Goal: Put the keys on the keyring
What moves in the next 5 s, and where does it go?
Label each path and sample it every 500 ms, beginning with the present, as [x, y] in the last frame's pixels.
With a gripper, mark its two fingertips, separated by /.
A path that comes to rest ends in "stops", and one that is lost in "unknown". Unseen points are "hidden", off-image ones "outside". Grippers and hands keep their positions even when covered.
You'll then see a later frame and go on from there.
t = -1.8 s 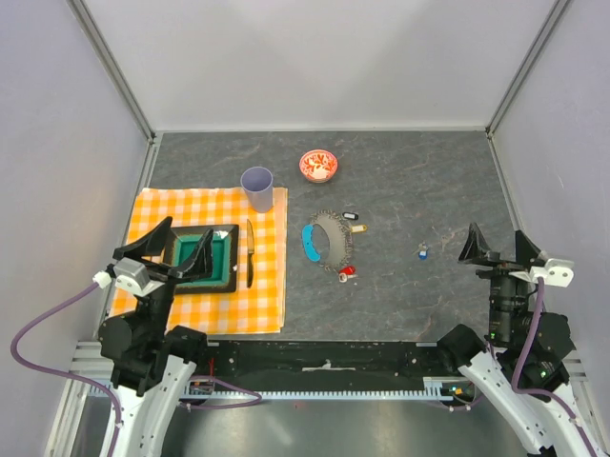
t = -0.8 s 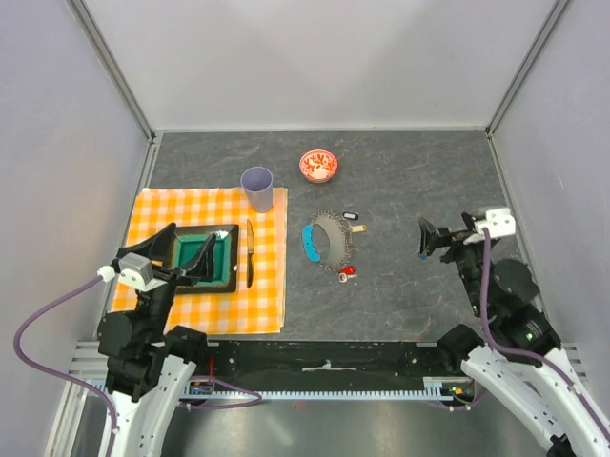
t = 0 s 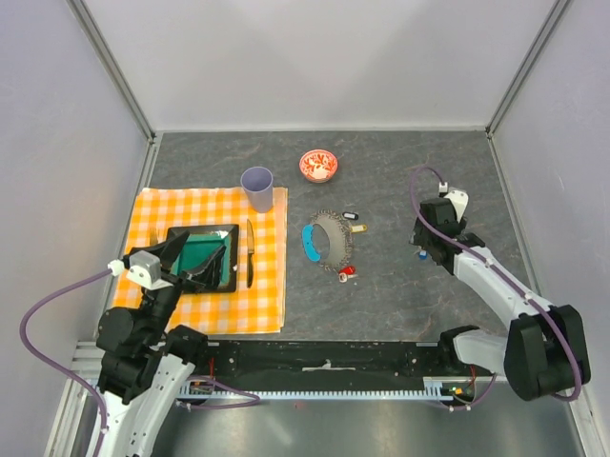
key with blue tag: [422, 251] [422, 252] [421, 252] [420, 252] [400, 241] [382, 234] [384, 240] [402, 247] [420, 240] stops
robot's left gripper: [189, 230]/[222, 243] [190, 231]/[223, 244] [191, 232]/[223, 244] [191, 232]/[223, 244] [192, 231]/[224, 245] [218, 228]/[246, 245] [250, 220]/[274, 238] [297, 233]/[319, 249] [328, 238]/[341, 249] [343, 236]/[349, 244] [345, 242]/[350, 248]
robot's right gripper: [422, 236]/[445, 242] [426, 240]/[433, 242] [423, 242]/[429, 243] [427, 242]/[427, 242] [411, 233]/[411, 233] [385, 224]/[385, 224] [387, 241]/[387, 241] [412, 239]/[412, 239] [429, 232]/[429, 232] stops

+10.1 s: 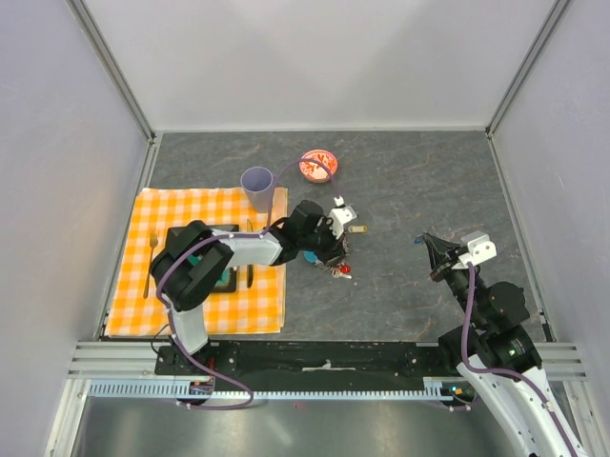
robot's left gripper: [345, 253]/[345, 253] [344, 247]/[346, 249] [347, 250]/[351, 255] [348, 248]/[354, 257] [345, 247]/[348, 258] [344, 243]/[347, 251] [346, 243]/[348, 249] [347, 248]/[350, 252] [349, 250]/[353, 255] [350, 248]/[355, 256] [348, 236]/[356, 243]

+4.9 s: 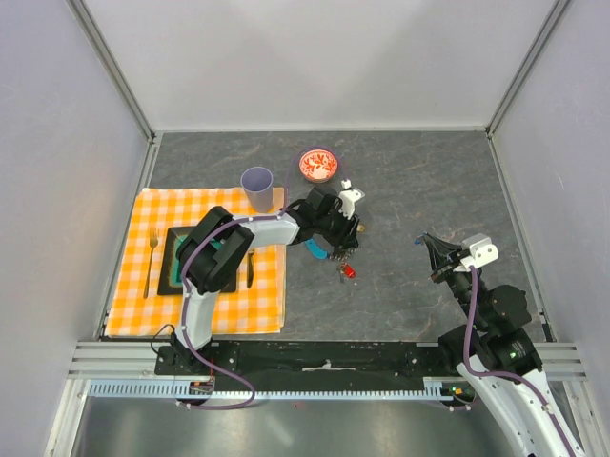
key with blue tag: [419, 239] [419, 239] [421, 239] [421, 239] [421, 239] [422, 239] [423, 239] [406, 241] [385, 241] [377, 237] [371, 237]
large metal keyring with blue handle and tagged keys: [330, 237] [329, 234] [331, 237] [333, 241] [334, 243] [333, 243] [332, 243] [347, 252] [352, 258] [350, 260] [345, 298]
robot's left gripper: [349, 238]/[357, 245] [348, 234]/[352, 237] [348, 238]/[348, 238] [351, 248]/[351, 248] [351, 249]/[354, 251] [354, 252]/[354, 252] [350, 247]/[350, 247] [347, 246]/[347, 246] [345, 234]/[345, 234] [344, 235]/[344, 235] [320, 275]/[320, 275]
robot's right gripper: [426, 234]/[426, 234] [427, 233]/[427, 233] [427, 233]/[427, 233] [427, 234]/[427, 234] [427, 233]/[427, 233] [427, 233]/[427, 233] [428, 233]/[428, 233] [416, 237]/[416, 237] [389, 235]/[389, 235] [381, 231]/[381, 231] [376, 232]/[376, 232]

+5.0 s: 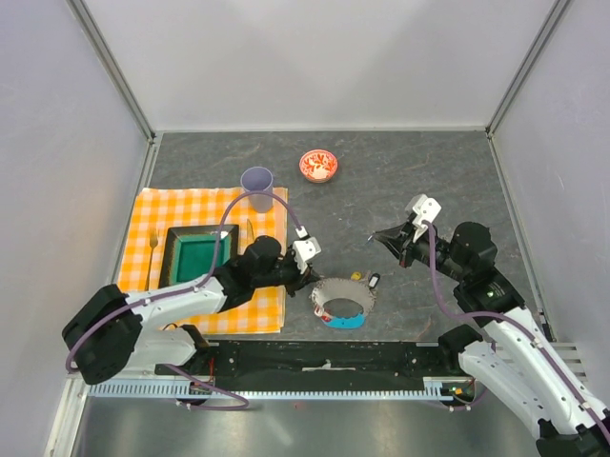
large metal keyring with blue handle and tagged keys: [344, 301] [358, 287] [355, 268] stops
robot's left gripper: [319, 277]/[319, 277] [336, 264]/[336, 264] [316, 251]/[316, 251] [326, 273]/[326, 273] [324, 277]/[327, 279] [321, 266]/[326, 270] [325, 268]/[329, 272] [318, 272]/[322, 274] [321, 272]/[324, 273] [322, 275]/[324, 276] [325, 276]/[326, 276]

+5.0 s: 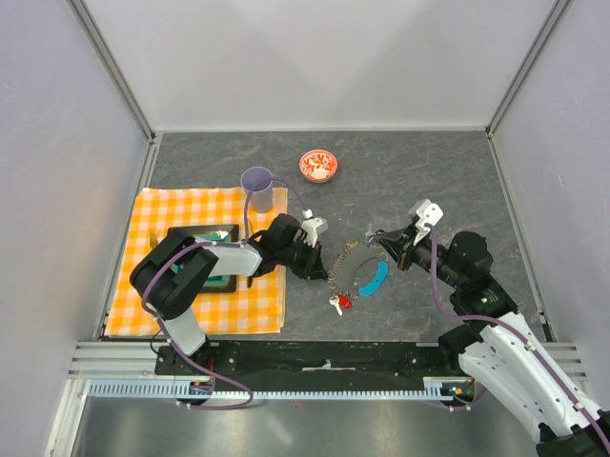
key with blue tag: [370, 236] [370, 236] [370, 236] [369, 236] [368, 237] [367, 239] [365, 242] [361, 244] [358, 245] stops
robot's left gripper: [325, 276]/[327, 277] [329, 276]/[330, 277] [333, 278]/[333, 278] [332, 269]/[332, 269] [330, 254]/[330, 254] [341, 241]/[341, 241] [345, 243]/[345, 243] stops
robot's right gripper: [376, 235]/[376, 235] [375, 235]/[375, 235] [375, 234]/[375, 234] [375, 234]/[375, 234] [373, 239]/[373, 239] [369, 244]/[369, 244] [367, 246]/[367, 246] [361, 244]/[361, 244] stops

